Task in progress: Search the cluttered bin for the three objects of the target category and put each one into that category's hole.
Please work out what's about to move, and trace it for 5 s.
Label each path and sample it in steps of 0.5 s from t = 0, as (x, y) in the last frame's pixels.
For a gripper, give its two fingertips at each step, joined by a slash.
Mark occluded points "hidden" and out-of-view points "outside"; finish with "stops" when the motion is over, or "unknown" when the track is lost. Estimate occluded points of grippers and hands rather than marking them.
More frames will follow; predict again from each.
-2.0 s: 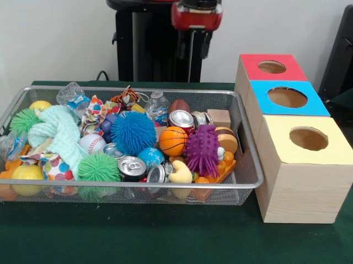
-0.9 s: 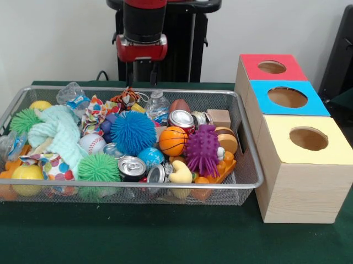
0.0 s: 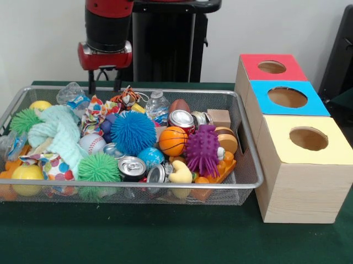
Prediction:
clear plastic bottle with blue label: (77, 102) (77, 102) (78, 102) (79, 104) (81, 106) (94, 107) (107, 141) (108, 145) stops
multicolored patterned cloth: (97, 114) (97, 114) (97, 114) (97, 115) (98, 117) (104, 123) (105, 118) stops
gripper: (109, 93)/(91, 95) (101, 97)/(83, 99) (106, 105)/(89, 108) (102, 111)/(85, 114) (94, 116)/(92, 117) (113, 111)/(113, 112) (138, 98)/(138, 98) (141, 94)/(141, 94) (128, 100)/(128, 100) (116, 103)/(116, 103) (110, 107)/(109, 107)

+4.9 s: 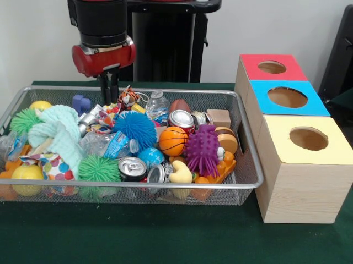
gripper: (109, 105)/(109, 105) (117, 112)/(99, 119) (112, 119)/(95, 126) (107, 114)/(92, 122) (113, 111)/(99, 120) (123, 116)/(111, 125) (122, 117)/(110, 127) (122, 117)/(112, 128) (121, 116)/(112, 127) (112, 115)/(102, 126) (102, 118)/(91, 128)

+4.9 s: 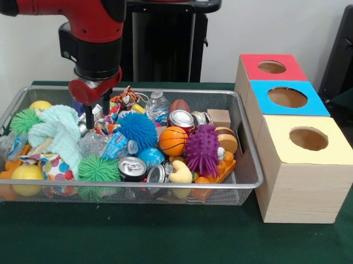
gripper: (103, 117)/(92, 128) (102, 121)/(91, 132) (101, 121)/(90, 132) (103, 122)/(92, 132) (110, 121)/(100, 132) (110, 121)/(100, 132) (108, 120)/(98, 131) (109, 122)/(99, 133) (110, 120)/(100, 132) (109, 97)/(98, 108) (99, 94)/(99, 94)

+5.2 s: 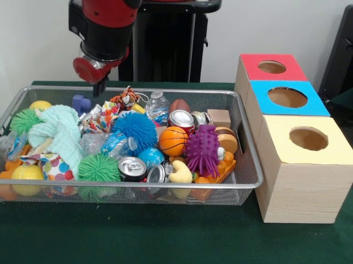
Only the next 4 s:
gripper: (98, 96)/(98, 96) (100, 98)/(88, 109) (109, 106)/(98, 117) (115, 117)/(106, 129) (113, 120)/(105, 132) (111, 121)/(103, 133) (117, 123)/(109, 135) (112, 130)/(112, 130) (105, 126)/(105, 126)

